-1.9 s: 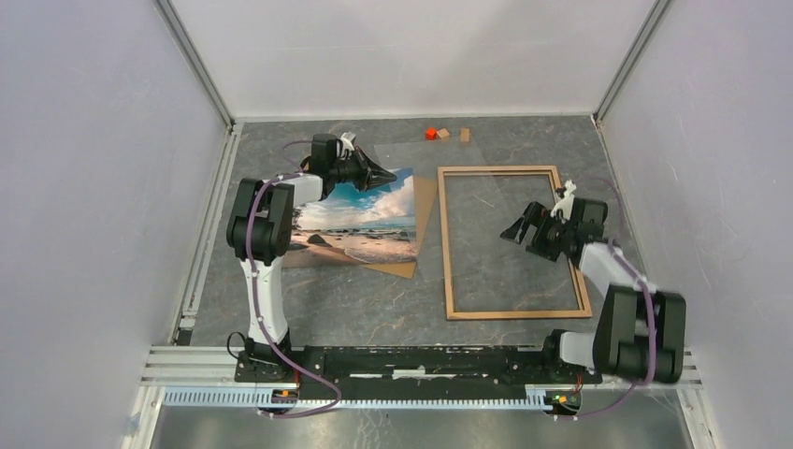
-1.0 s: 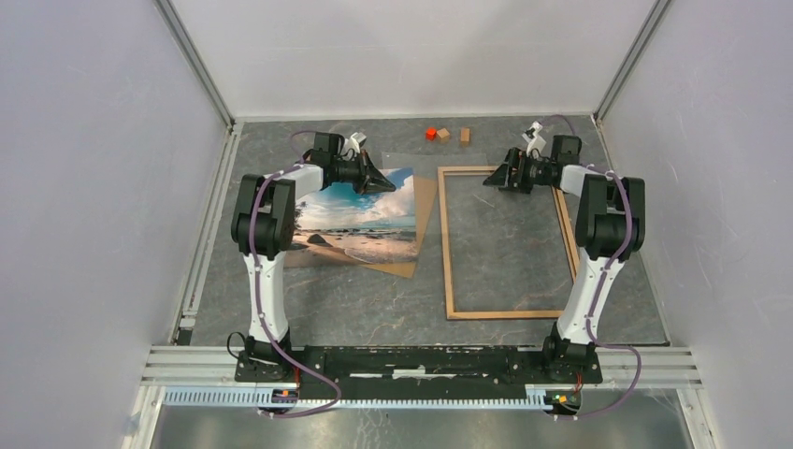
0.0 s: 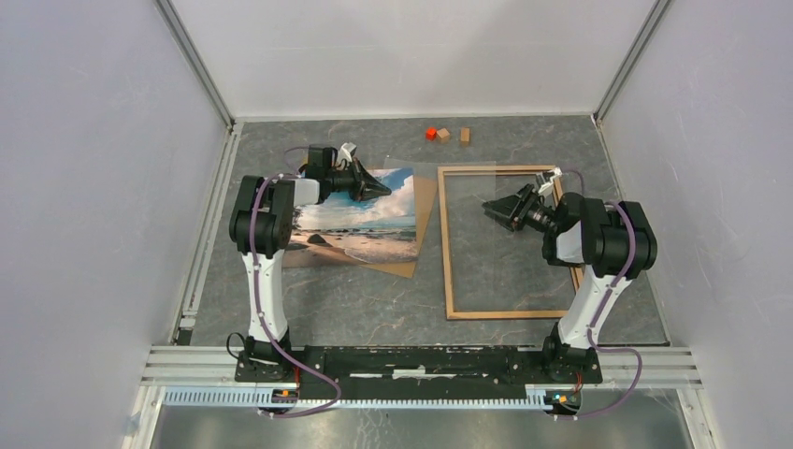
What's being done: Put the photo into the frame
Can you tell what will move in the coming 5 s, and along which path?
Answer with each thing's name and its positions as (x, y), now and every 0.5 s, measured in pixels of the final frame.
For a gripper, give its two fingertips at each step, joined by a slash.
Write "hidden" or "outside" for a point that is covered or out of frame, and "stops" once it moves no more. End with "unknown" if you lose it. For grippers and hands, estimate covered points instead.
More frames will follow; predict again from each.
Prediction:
clear glass pane: (436, 220) (444, 227) (478, 231) (496, 231) (500, 224) stops
robot's left gripper: (391, 192)/(391, 192) (399, 199)/(399, 199) (424, 219)/(428, 211) (438, 216)/(446, 205) (440, 206)/(451, 195) (439, 215)/(452, 203) (434, 217)/(450, 204) (428, 216)/(444, 202) (424, 215)/(440, 202) (424, 215)/(440, 202) (430, 217)/(445, 205)
robot's right gripper: (482, 205)/(485, 212) (486, 209)/(491, 213) (515, 215)/(515, 215) (534, 216)/(534, 216) (541, 209)/(541, 209) (545, 207)/(545, 207) stops

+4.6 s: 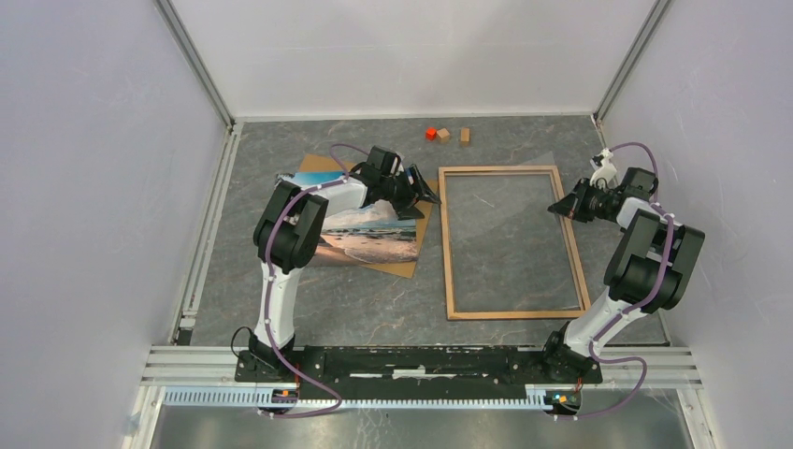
clear glass pane: (506, 224) (503, 223) (502, 229) (503, 238) (512, 238) (533, 237) stops
beach photo: (344, 217) (344, 217) (344, 217) (344, 217) (344, 217) (344, 217) (344, 217) (344, 217) (344, 217) (342, 216) (363, 179)
wooden picture frame: (509, 241) (507, 239) (505, 238) (503, 238) (512, 238) (533, 237) stops
robot's left gripper: (424, 216)/(440, 202) (433, 218)/(447, 207) (436, 220)/(450, 209) (418, 220)/(438, 210) (441, 249)/(462, 239) (423, 249)/(444, 239) (321, 238)/(344, 219) (324, 242)/(344, 222) (327, 240)/(345, 219) (327, 240)/(345, 219) (319, 230)/(339, 211)
robot's right gripper: (550, 208)/(550, 208) (547, 205)/(547, 205) (542, 207)/(547, 208) (547, 207)/(570, 212) (521, 204)/(549, 206) (500, 198)/(529, 202) (414, 253)/(433, 260) (408, 253)/(420, 263) (402, 240)/(414, 249) (399, 239)/(408, 247) (407, 215)/(407, 215)

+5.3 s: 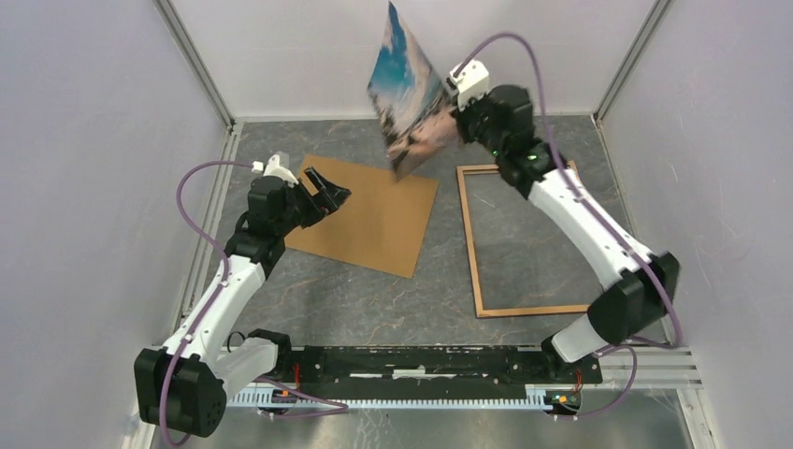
beach photo: (413, 97) (476, 172) (472, 208) (470, 210) (480, 223) (516, 232) (533, 233) stops
robot's left gripper: (325, 204)/(347, 191) (335, 213)/(357, 201) (376, 239)/(392, 219) (409, 246)/(425, 232) (427, 241)/(427, 241) (484, 269)/(484, 269) (504, 270)/(504, 270) (506, 273)/(506, 273) (489, 280)/(510, 273) (382, 241)/(408, 229) (351, 276)/(371, 251)
robot's right gripper: (453, 112)/(453, 112) (500, 219)/(500, 219) (501, 262)/(501, 262) (500, 263)/(500, 263) (498, 272)/(505, 235) (531, 178)/(575, 169) (538, 187)/(581, 181) (545, 187)/(590, 181) (547, 189)/(592, 184) (510, 188)/(551, 181) (436, 187)/(460, 175)

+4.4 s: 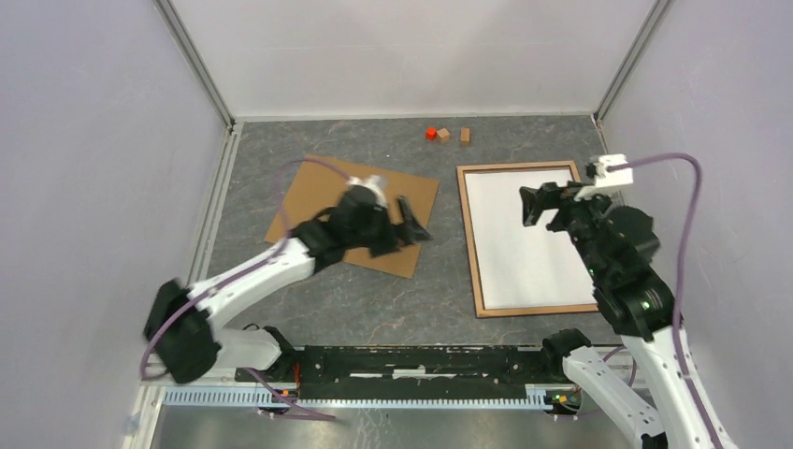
brown backing board: (356, 213) (356, 213) (356, 213) (358, 212) (362, 207) (368, 197) (372, 188) (369, 182) (365, 175) (364, 190) (364, 203)
robot's left gripper: (403, 248)/(430, 239) (350, 274)/(372, 249) (356, 276)/(373, 249) (367, 264)/(380, 236) (354, 266)/(368, 239) (363, 263)/(378, 237) (370, 260)/(384, 234) (364, 272)/(381, 248) (346, 275)/(364, 252) (318, 195)/(331, 162) (335, 230)/(354, 197)
robot's right gripper: (521, 187)/(563, 181) (441, 190)/(467, 179) (410, 173)/(430, 163) (409, 183)/(427, 173) (424, 199)/(443, 192) (431, 180)/(450, 175) (408, 197)/(427, 187) (389, 247)/(407, 234) (405, 236)/(410, 233) (406, 242)/(406, 242) (405, 247)/(405, 247)

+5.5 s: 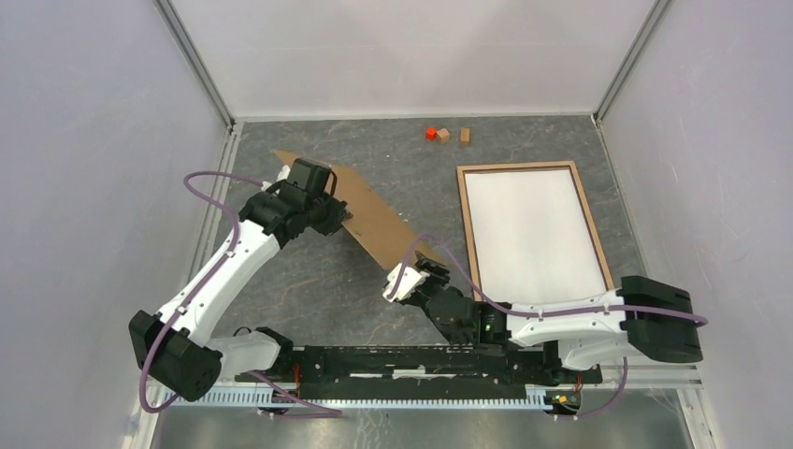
brown backing board: (359, 212) (357, 214) (442, 218) (491, 221) (512, 224) (525, 227) (535, 228) stops
robot's left gripper: (348, 215)/(349, 215) (321, 206)/(321, 206) (410, 196)/(410, 196) (468, 229)/(468, 229) (492, 228)/(492, 228) (502, 230)/(502, 230) stops
robot's right gripper: (400, 268)/(415, 251) (429, 251)/(462, 219) (474, 224)/(514, 204) (485, 223)/(525, 207) (491, 224)/(532, 209) (492, 225)/(533, 211) (493, 227)/(533, 213) stops

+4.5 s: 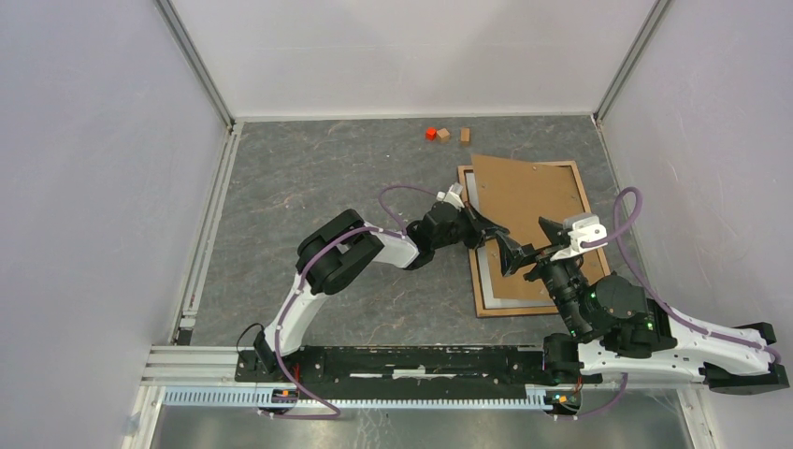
wooden picture frame: (533, 237) (533, 237) (533, 237) (533, 237) (533, 237) (533, 237) (533, 237) (507, 241) (468, 246) (452, 248) (452, 248)
brown backing board: (538, 227) (535, 232) (533, 234) (532, 233) (532, 235) (533, 237) (533, 237) (507, 241) (468, 246) (452, 248) (452, 248)
robot's left gripper: (508, 231)/(508, 231) (506, 232)/(506, 232) (490, 244)/(506, 233) (485, 239)/(515, 222) (473, 246)/(504, 231) (444, 245)/(473, 241) (459, 242)/(478, 241) (449, 248)/(456, 247) (394, 254)/(401, 254) (386, 256)/(392, 256) (387, 256)/(393, 256)
robot's right gripper: (494, 230)/(534, 217) (494, 231)/(533, 218) (492, 233)/(532, 219) (493, 232)/(532, 220) (495, 231)/(533, 218) (496, 232)/(534, 220) (498, 234)/(538, 222) (483, 239)/(525, 225) (466, 222)/(505, 212) (425, 207)/(443, 204) (395, 205)/(406, 204)

